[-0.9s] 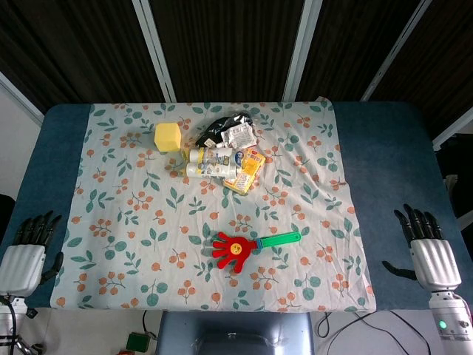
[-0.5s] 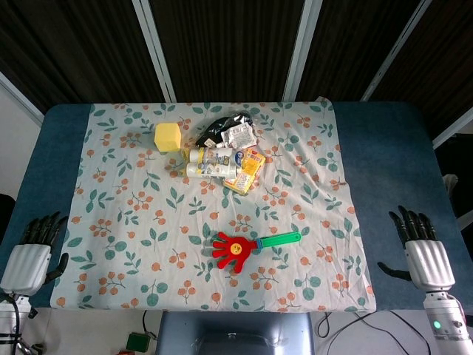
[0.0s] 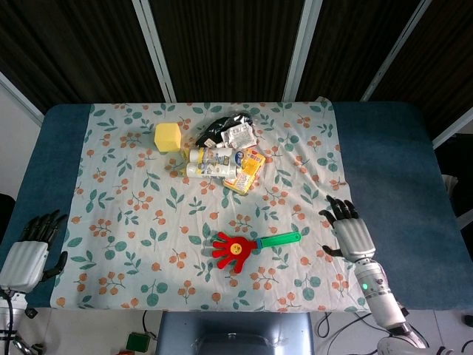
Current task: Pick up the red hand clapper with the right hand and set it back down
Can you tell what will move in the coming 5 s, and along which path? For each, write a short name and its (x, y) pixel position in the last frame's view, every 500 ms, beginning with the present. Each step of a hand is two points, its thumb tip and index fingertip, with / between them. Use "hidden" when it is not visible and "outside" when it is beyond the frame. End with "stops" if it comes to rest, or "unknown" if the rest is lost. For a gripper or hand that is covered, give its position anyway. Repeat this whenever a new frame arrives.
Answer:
red hand clapper with green handle: (251, 246) (251, 246) (251, 246) (251, 246) (249, 244) (245, 239) (239, 230) (257, 217) (246, 229) (238, 229) (252, 218)
right robot hand: (323, 246)/(319, 213) (277, 246)/(273, 226) (268, 247)/(266, 235) (264, 245)/(264, 237) (263, 245)/(263, 236) (260, 242)/(260, 234) (255, 237)/(256, 228) (272, 232)/(274, 220) (262, 237)/(263, 227) (256, 237)/(257, 227) (269, 233)/(272, 219)

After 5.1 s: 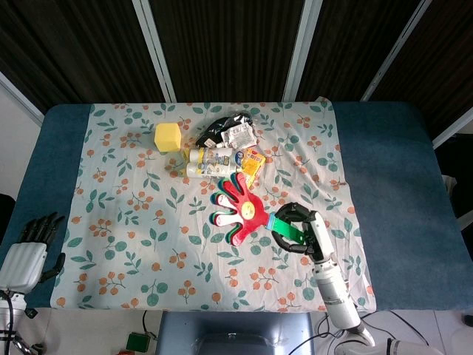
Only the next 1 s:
red hand clapper with green handle: (256, 215) (229, 247) (247, 243)
right robot hand: (273, 231)/(276, 217) (246, 251)/(246, 242) (262, 245)/(262, 236)

